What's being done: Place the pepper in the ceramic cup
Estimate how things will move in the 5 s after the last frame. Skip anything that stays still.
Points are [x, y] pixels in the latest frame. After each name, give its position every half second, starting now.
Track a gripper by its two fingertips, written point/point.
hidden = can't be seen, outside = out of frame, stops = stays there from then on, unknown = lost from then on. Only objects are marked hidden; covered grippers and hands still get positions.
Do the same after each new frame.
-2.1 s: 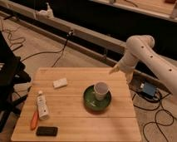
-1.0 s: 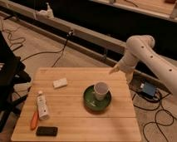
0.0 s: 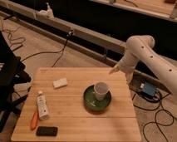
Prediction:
robot's right gripper: [127, 85]/[111, 75] [127, 82]/[111, 72] [108, 81]/[93, 71] [93, 81]/[77, 72] [92, 80]/[77, 72] [87, 80]/[69, 73] [70, 85]/[50, 83] [55, 94]/[34, 95] [48, 104]/[25, 106] [48, 103]/[24, 106] [36, 108]/[12, 113]

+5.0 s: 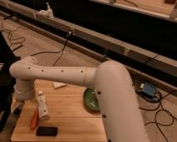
orange-red pepper: [34, 120] [34, 120] [34, 120] [34, 120] [34, 120] [33, 121] [31, 119] [27, 108] [34, 94] [47, 88] [52, 85]
robot's right gripper: [36, 108]/[12, 113] [29, 114]/[3, 122] [32, 118]/[8, 125] [36, 120]/[14, 126] [40, 122]/[18, 126] [36, 124]/[25, 126] [31, 122]/[30, 122] [26, 111]/[25, 111] [37, 95]/[36, 95] [51, 89]/[50, 88] [54, 87]/[52, 86]

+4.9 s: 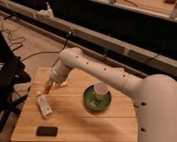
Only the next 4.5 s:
orange-red pepper: [49, 87] [66, 76] [84, 74] [94, 76] [96, 78] [99, 81] [102, 84] [100, 86] [99, 89] [100, 90]
robot's right gripper: [51, 89]/[50, 88] [70, 77]/[69, 77] [86, 76]/[85, 75] [97, 78]/[96, 77] [96, 78]/[95, 77] [104, 84]/[101, 81] [106, 88]/[101, 82] [107, 92]/[98, 82] [105, 96]/[92, 82] [107, 92]/[94, 78]

